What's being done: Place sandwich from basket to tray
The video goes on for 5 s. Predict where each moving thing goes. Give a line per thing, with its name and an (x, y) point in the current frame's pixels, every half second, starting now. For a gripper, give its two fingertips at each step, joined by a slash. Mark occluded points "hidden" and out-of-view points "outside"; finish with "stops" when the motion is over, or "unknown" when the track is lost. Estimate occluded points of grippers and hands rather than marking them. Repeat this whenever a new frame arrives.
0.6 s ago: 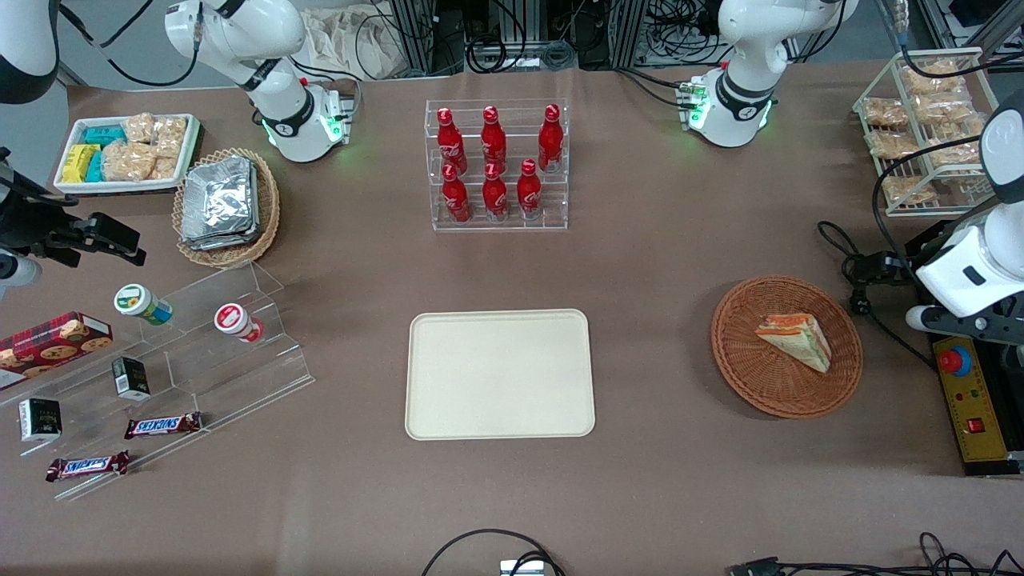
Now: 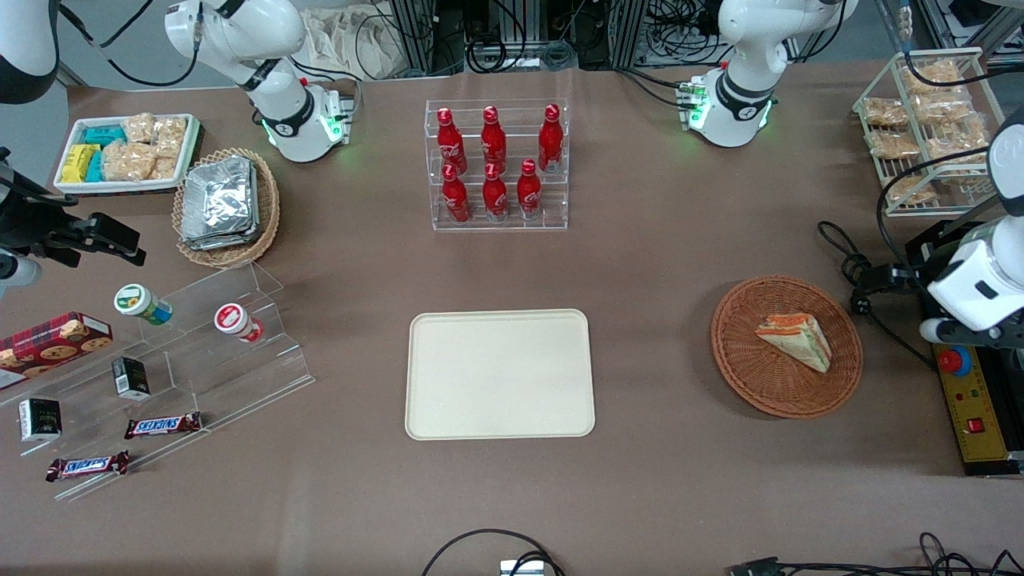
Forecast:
triangular sandwich: (798, 339) (798, 339) (798, 339) (798, 339) (798, 340) (794, 342) (791, 345) (695, 352) (594, 363) (562, 370) (557, 370)
gripper: (864, 291)/(926, 293) (849, 332)/(892, 305) (811, 355)/(834, 318) (807, 359)/(819, 317) (792, 357)/(804, 316) (783, 348)/(792, 328) (785, 347)/(791, 334) (704, 340)/(711, 332) (583, 329)/(593, 328) (560, 353)/(568, 353) (547, 351)/(580, 349)

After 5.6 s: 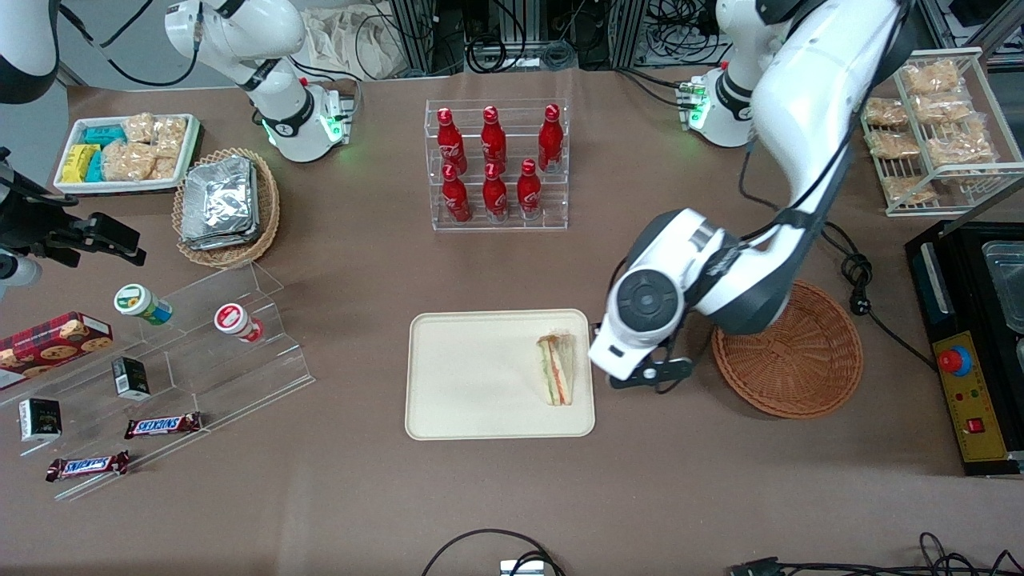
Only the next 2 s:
gripper: (612, 336)/(661, 327) (673, 293)/(723, 282) (737, 290)/(792, 277) (763, 293)/(819, 277) (784, 299)/(838, 280)

